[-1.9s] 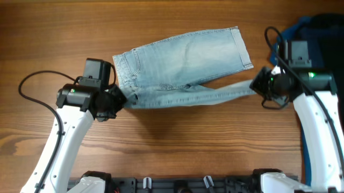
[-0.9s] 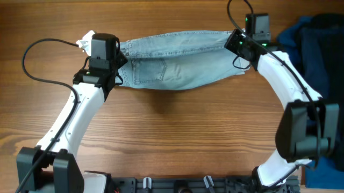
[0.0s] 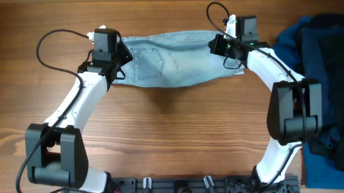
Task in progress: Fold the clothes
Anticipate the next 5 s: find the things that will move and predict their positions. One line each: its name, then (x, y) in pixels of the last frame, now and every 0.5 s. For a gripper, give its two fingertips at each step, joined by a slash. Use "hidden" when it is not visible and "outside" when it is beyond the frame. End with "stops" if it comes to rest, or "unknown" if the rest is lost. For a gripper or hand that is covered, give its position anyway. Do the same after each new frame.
robot's left gripper: (121, 52)/(121, 52) (129, 56)/(129, 56) (127, 53)/(127, 53) (121, 47)/(121, 47) (127, 45)/(127, 45) (117, 45)/(117, 45) (130, 31)/(131, 31) (129, 40)/(129, 40) (90, 62)/(110, 47) (93, 72)/(112, 57) (106, 72)/(121, 59)
robot's right gripper: (209, 44)/(210, 44) (205, 47)/(205, 47) (203, 41)/(203, 41) (209, 24)/(210, 24) (200, 62)/(200, 62) (204, 74)/(204, 74) (215, 31)/(215, 31) (224, 40)/(224, 40) (232, 46)/(253, 47) (227, 62)/(244, 62) (227, 61)/(243, 61)

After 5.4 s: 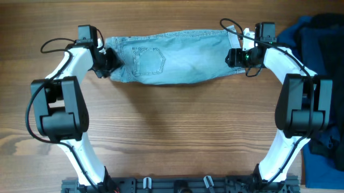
robot's left gripper: (116, 70)/(123, 65) (110, 69)/(126, 57) (106, 68)/(124, 56) (112, 56)/(124, 49) (171, 61)/(171, 61) (177, 76)/(177, 76) (180, 78)/(180, 78) (188, 86)/(188, 86) (179, 65)/(179, 65) (180, 44)/(180, 44) (180, 52)/(180, 52)
robot's right gripper: (226, 60)/(243, 61) (226, 60)/(235, 60) (230, 61)/(230, 61) (237, 61)/(237, 61) (238, 63)/(238, 63) stops

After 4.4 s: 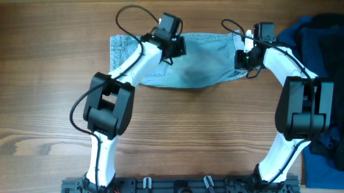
light blue denim shorts: (178, 60) (178, 60) (178, 60) (177, 58) (171, 55) (155, 56) (150, 56) (147, 57) stops
robot's left gripper: (180, 49)/(180, 49) (179, 54)/(179, 54) (180, 42)/(180, 42) (175, 37)/(175, 37) (103, 17)/(103, 17) (85, 38)/(85, 38) (83, 45)/(84, 44) (84, 47)/(85, 46) (83, 47)/(85, 46) (82, 44)/(89, 39) (106, 44)/(109, 41)
robot's right gripper: (238, 63)/(239, 63) (238, 63)/(239, 63) (238, 63)/(239, 64) (237, 57)/(238, 57) (228, 31)/(228, 31) (162, 38)/(163, 38) (137, 56)/(137, 56) (129, 57)/(129, 57) (128, 60)/(128, 60) (111, 69)/(126, 58) (179, 42)/(200, 42)

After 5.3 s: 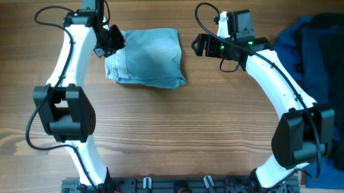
robot's left gripper: (116, 51)/(123, 47) (113, 58)/(125, 53) (118, 56)/(126, 54) (118, 55)/(118, 55) (113, 52)/(113, 52) (108, 55)/(109, 55) (109, 52)/(113, 50) (117, 38)/(117, 38) (100, 34)/(105, 31) (116, 33)/(116, 33) (116, 44)/(116, 44)
robot's right gripper: (193, 45)/(216, 47) (196, 46)/(219, 47) (196, 48)/(219, 50) (198, 48)/(220, 50) (195, 47)/(195, 47) (162, 60)/(162, 60) (157, 79)/(157, 79) stops

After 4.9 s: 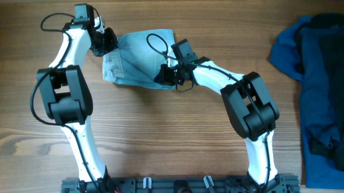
robot's left gripper: (117, 46)/(117, 46) (110, 53)/(110, 53) (109, 78)/(109, 78) (107, 78)/(107, 78) (105, 43)/(106, 43) (148, 31)/(148, 31) (152, 43)/(152, 43) (151, 27)/(151, 27) (83, 56)/(101, 40) (95, 68)/(114, 57) (111, 68)/(126, 63)
robot's right gripper: (155, 81)/(155, 81) (155, 81)/(155, 82) (155, 81)/(155, 81) (176, 62)/(176, 62) (180, 84)/(180, 84) (167, 72)/(167, 72) (171, 88)/(171, 88) (171, 88)/(171, 88) (163, 53)/(177, 53) (178, 54)/(197, 55) (192, 50)/(210, 52)

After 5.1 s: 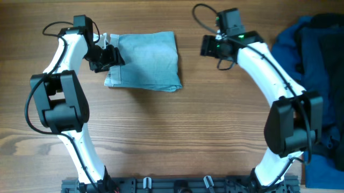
light blue denim shorts: (142, 62) (144, 61) (76, 61) (36, 69) (37, 68) (44, 63) (44, 62) (41, 62) stops
robot's left gripper: (112, 68)/(125, 64) (119, 66)/(120, 66) (75, 66)/(75, 65) (17, 101)/(17, 100) (40, 85)/(40, 84) (41, 94)/(45, 78) (35, 89)/(41, 63) (94, 52)/(110, 32) (106, 51)/(124, 32) stops
robot's right gripper: (203, 48)/(221, 51) (238, 43)/(261, 53) (238, 43)/(261, 52) (238, 43)/(261, 52) (238, 43)/(261, 52) (238, 43)/(261, 52) (238, 43)/(261, 52) (238, 43)/(261, 52) (238, 42)/(261, 52) (261, 15)/(288, 27) (322, 111)/outside

